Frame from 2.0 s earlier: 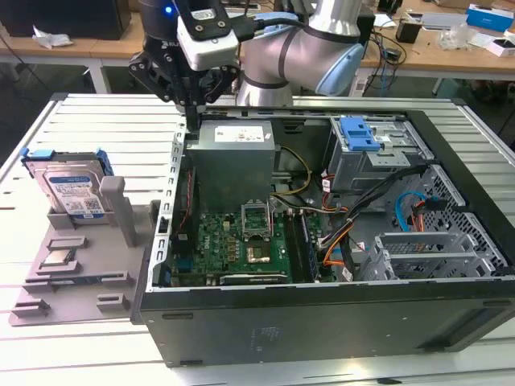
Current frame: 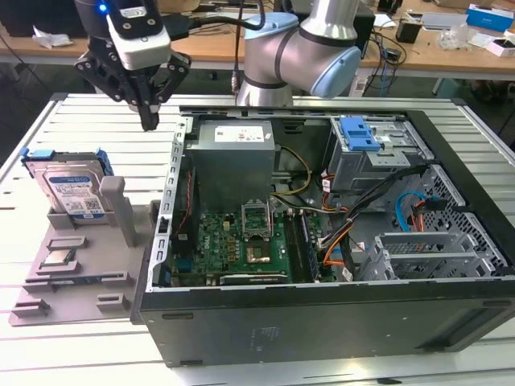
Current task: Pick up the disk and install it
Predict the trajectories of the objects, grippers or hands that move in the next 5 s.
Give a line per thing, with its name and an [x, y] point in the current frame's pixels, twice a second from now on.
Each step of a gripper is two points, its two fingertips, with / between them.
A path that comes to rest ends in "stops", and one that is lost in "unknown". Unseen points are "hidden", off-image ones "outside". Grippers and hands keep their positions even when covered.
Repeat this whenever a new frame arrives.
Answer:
gripper: [150, 126]/[150, 126] [138, 126]/[138, 126] [129, 126]/[128, 126] [120, 126]/[119, 126] [110, 126]/[110, 126] [98, 126]/[97, 126] [88, 126]/[87, 126] [77, 126]/[76, 126] [63, 126]/[62, 126] [51, 126]/[51, 126] [38, 126]/[38, 126]

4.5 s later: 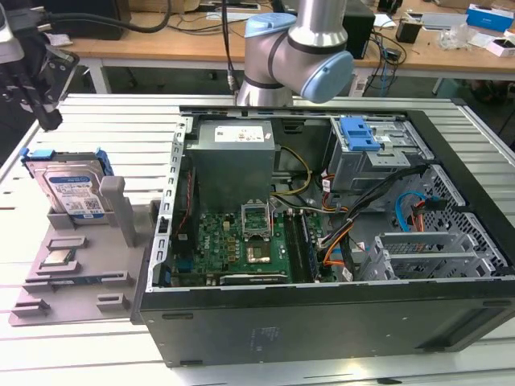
gripper: [51, 126]/[51, 126] [38, 126]/[38, 126] [27, 126]/[26, 126] [15, 126]/[15, 126] [3, 126]/[3, 126] outside outside outside outside outside outside

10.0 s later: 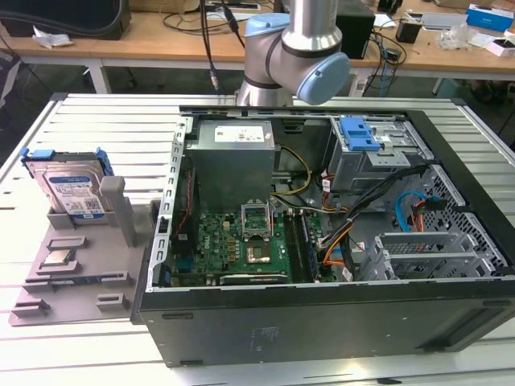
gripper: [0, 126]/outside [9, 126]/[9, 126] [24, 126]/[23, 126] stops

